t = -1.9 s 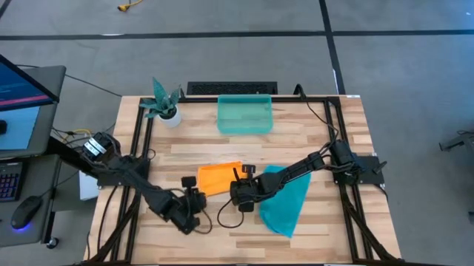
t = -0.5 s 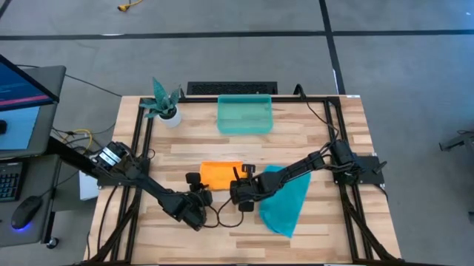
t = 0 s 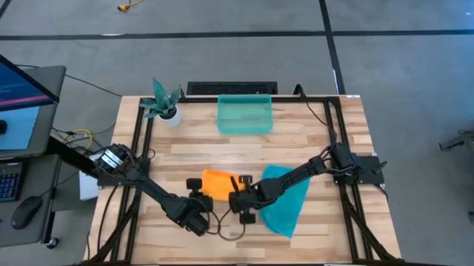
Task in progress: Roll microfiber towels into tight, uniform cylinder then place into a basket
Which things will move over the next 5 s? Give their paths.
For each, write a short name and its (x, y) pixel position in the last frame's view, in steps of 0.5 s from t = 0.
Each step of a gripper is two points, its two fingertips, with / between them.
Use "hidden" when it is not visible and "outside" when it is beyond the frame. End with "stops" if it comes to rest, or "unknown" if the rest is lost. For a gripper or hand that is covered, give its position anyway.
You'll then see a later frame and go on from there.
orange microfiber towel: (223, 185) (223, 202) (232, 193) (234, 189) (236, 185) (237, 182) (236, 181) (235, 180) (234, 180) stops
robot's left gripper: (203, 197)/(203, 197) (204, 206)/(204, 206) (213, 191)/(213, 191) (215, 189)/(215, 189) (214, 189)/(214, 189) (214, 188)/(214, 189) (212, 187)/(212, 188) (212, 186)/(212, 187) (211, 188)/(212, 188) (208, 188)/(208, 189) (207, 190)/(207, 191)
robot's right gripper: (239, 203)/(238, 203) (240, 225)/(240, 224) (242, 222)/(242, 222) (247, 210)/(247, 209) (248, 200)/(248, 200) (251, 191)/(251, 190) (250, 190)/(250, 190) (250, 192)/(250, 192) (251, 189)/(251, 188) stops

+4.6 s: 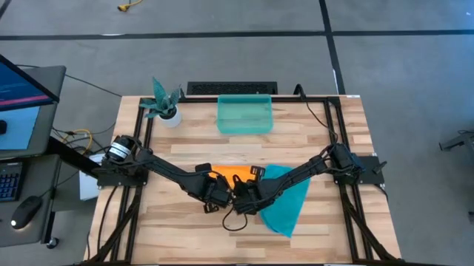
robot's left gripper: (207, 189)/(207, 189) (207, 191)/(207, 191) (205, 189)/(205, 190) (206, 189)/(206, 190) (204, 189)/(204, 195) (214, 194)/(214, 199) (213, 186)/(213, 189) (214, 180)/(214, 184) (213, 180)/(214, 183) (212, 182)/(213, 186) (211, 183)/(212, 187)

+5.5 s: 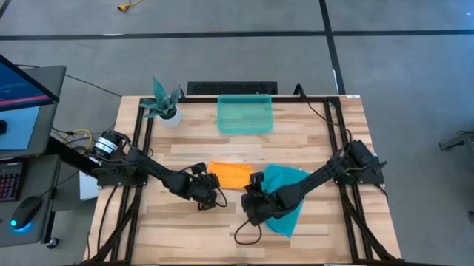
orange microfiber towel: (230, 175) (230, 175) (229, 175) (226, 176) (225, 180) (225, 186) (224, 193) (223, 198) stops
robot's left gripper: (210, 185)/(211, 188) (210, 185)/(211, 188) (210, 185)/(211, 188) (209, 186)/(210, 189) (202, 188)/(202, 191) (202, 177)/(202, 181) (208, 184)/(208, 188) (206, 197)/(206, 201) (206, 200)/(206, 204) (206, 202)/(206, 205) (206, 209)/(205, 213)
robot's right gripper: (244, 194)/(244, 187) (243, 193)/(243, 186) (243, 189)/(244, 182) (243, 183)/(243, 183) (239, 190)/(239, 189) (238, 198)/(238, 197) stops

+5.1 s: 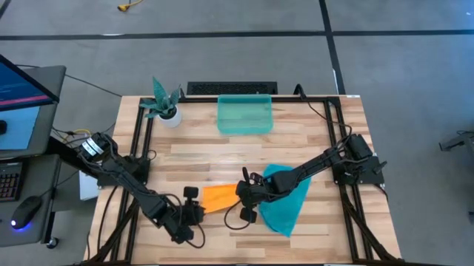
orange microfiber towel: (222, 197) (222, 197) (223, 195) (225, 196) (226, 204) (229, 209) (232, 207) (234, 199) stops
robot's left gripper: (206, 209)/(205, 213) (208, 210)/(207, 216) (209, 204)/(209, 214) (206, 191)/(207, 197) (205, 207)/(205, 208) (204, 221)/(204, 222) (204, 204)/(205, 205) (210, 193)/(210, 193) stops
robot's right gripper: (240, 200)/(240, 199) (240, 200)/(240, 200) (240, 200)/(240, 200) (241, 203)/(241, 203) (243, 211)/(243, 211) (247, 227)/(247, 226) (246, 223)/(246, 223) (249, 216)/(249, 216) (250, 219)/(250, 218) (250, 216)/(251, 214) (250, 214)/(251, 209)

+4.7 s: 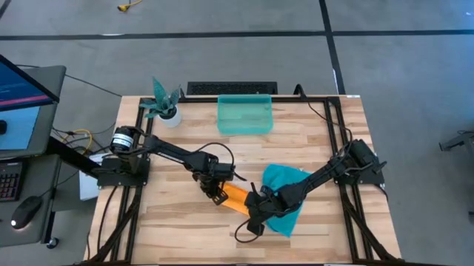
robot's left gripper: (211, 196)/(211, 197) (210, 196)/(210, 196) (210, 196)/(210, 197) (210, 196)/(210, 197) (210, 196)/(211, 197) (210, 194)/(212, 199) (210, 186)/(211, 192) (211, 193)/(211, 200) (216, 195)/(215, 202) (216, 189)/(215, 195) (214, 193)/(214, 195)
robot's right gripper: (250, 216)/(251, 212) (253, 210)/(255, 206) (249, 210)/(250, 205) (247, 206)/(248, 202) (249, 209)/(250, 207) stops

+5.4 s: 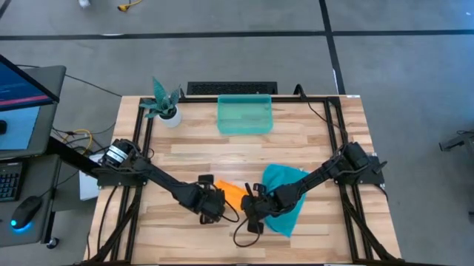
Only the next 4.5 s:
orange microfiber towel: (232, 196) (230, 213) (227, 209) (227, 209) (227, 209) (227, 208) (226, 206) (224, 204) stops
robot's left gripper: (212, 199)/(212, 199) (202, 218)/(202, 218) (200, 214)/(200, 214) (200, 214)/(200, 214) (200, 214)/(200, 214) (200, 214)/(200, 214) (200, 214)/(200, 214) (200, 212)/(200, 213) (198, 207)/(200, 214) (198, 211)/(197, 218)
robot's right gripper: (249, 214)/(249, 212) (252, 235)/(251, 232) (246, 235)/(245, 232) (242, 231)/(240, 228) (242, 227)/(237, 215) (241, 223)/(237, 212) (239, 215)/(237, 207) (239, 209)/(238, 208) (239, 213)/(239, 212) (237, 216)/(237, 215)

